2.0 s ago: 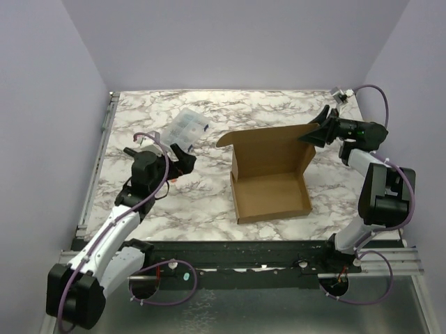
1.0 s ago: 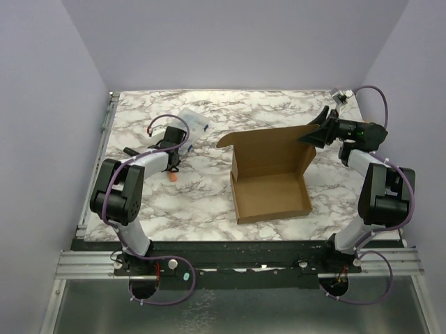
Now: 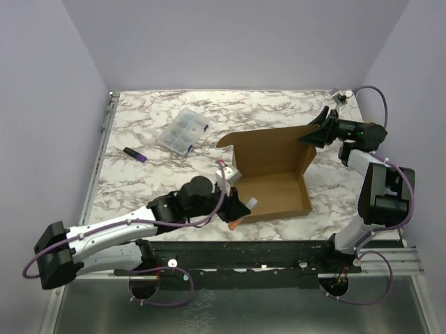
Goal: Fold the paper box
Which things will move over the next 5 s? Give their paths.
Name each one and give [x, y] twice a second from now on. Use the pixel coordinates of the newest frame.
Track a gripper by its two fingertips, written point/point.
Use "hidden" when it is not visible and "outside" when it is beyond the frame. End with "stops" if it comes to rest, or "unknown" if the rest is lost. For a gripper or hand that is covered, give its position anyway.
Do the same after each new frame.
orange and grey highlighter: [242, 214] hidden hidden [275, 205] stops
purple and black highlighter: [135, 154] [135, 154] [135, 154] hidden [135, 154] [135, 154] [159, 163] [203, 190] hidden hidden [247, 193]
robot's left gripper: [247, 206]/[249, 208] [278, 186]/[282, 192] [254, 167]/[271, 186] [159, 169]/[178, 159] [127, 155]/[135, 146] [130, 154]/[135, 149] [146, 164]/[148, 162] [205, 185]/[207, 185] [262, 199]/[264, 202] [267, 182]/[274, 194] [217, 181]/[222, 184]

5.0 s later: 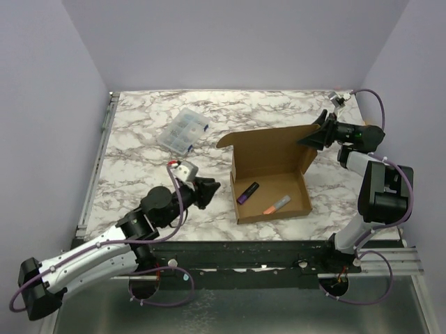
robot's left gripper: [216, 181]/[221, 184] [218, 174]/[223, 175] [230, 174]/[234, 175] [226, 177]/[230, 178] [227, 168]/[231, 170] [229, 166]/[233, 169] [229, 165]/[232, 168] [229, 165]/[233, 168] [228, 165]/[232, 168] [227, 167]/[231, 170] [218, 170]/[223, 173]
robot's right gripper: [297, 141]/[296, 135] [297, 146]/[296, 140] [296, 151]/[296, 145] [298, 153]/[297, 145] [308, 146]/[308, 137] [315, 151]/[317, 141] [334, 153]/[337, 149] [325, 160]/[326, 159] [305, 164]/[305, 163] [302, 167]/[302, 167] [304, 168]/[304, 167]

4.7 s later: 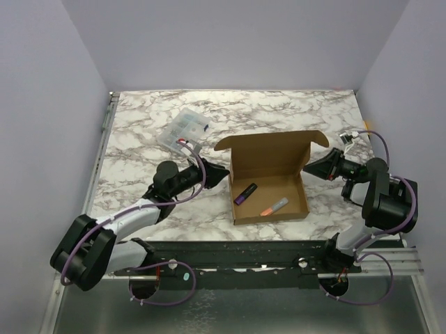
brown cardboard box: [270, 176] [270, 176] [269, 179] [268, 186] [267, 192] stops
robot's left gripper: [225, 167]/[229, 170] [216, 128]/[226, 133] [246, 118]/[254, 122] [261, 159]/[267, 165] [256, 168]/[262, 173] [222, 166]/[234, 171] [211, 176]/[220, 177] [209, 173]/[224, 170] [221, 187]/[222, 186] [226, 226]/[228, 226] [231, 223]/[235, 223]
robot's right gripper: [304, 167]/[304, 166] [304, 169]/[304, 168] [303, 169]/[303, 168] [303, 170]/[303, 169] [310, 171]/[310, 170] [319, 165]/[320, 163] [330, 125]/[329, 125] [308, 53]/[310, 47] [325, 117]/[326, 116] [321, 191]/[321, 191] [320, 198]/[322, 196]

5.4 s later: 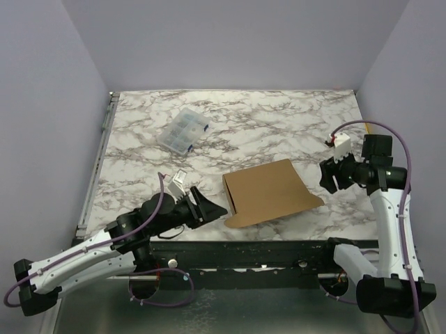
robot's left gripper: [219, 215]/[227, 211] [228, 216]/[240, 208] [236, 222]/[247, 215] [231, 226]/[245, 217] [229, 228]/[245, 221] [229, 223]/[246, 217] [226, 221]/[243, 217] [232, 224]/[248, 220] [229, 225]/[245, 221] [224, 219]/[239, 216] [231, 222]/[245, 219]
robot's right gripper: [321, 183]/[335, 174] [309, 198]/[323, 193] [310, 204]/[321, 201] [310, 204]/[324, 200] [308, 206]/[322, 202] [312, 206]/[325, 203] [309, 204]/[321, 201] [308, 205]/[318, 202] stops

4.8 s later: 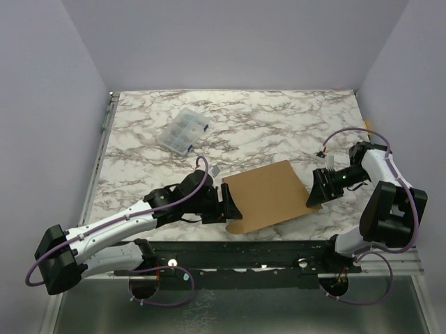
robot's left gripper: [227, 220]/[242, 217] [236, 225]/[250, 222] [239, 228]/[253, 224] [241, 229]/[253, 224] [243, 228]/[254, 222] [244, 227]/[255, 222] [245, 227]/[256, 221] stops
robot's right gripper: [307, 204]/[318, 202] [307, 204]/[316, 203] [306, 204]/[315, 203] [307, 205]/[317, 204] [315, 197]/[328, 192] [315, 202]/[325, 198] [311, 205]/[319, 203] stops

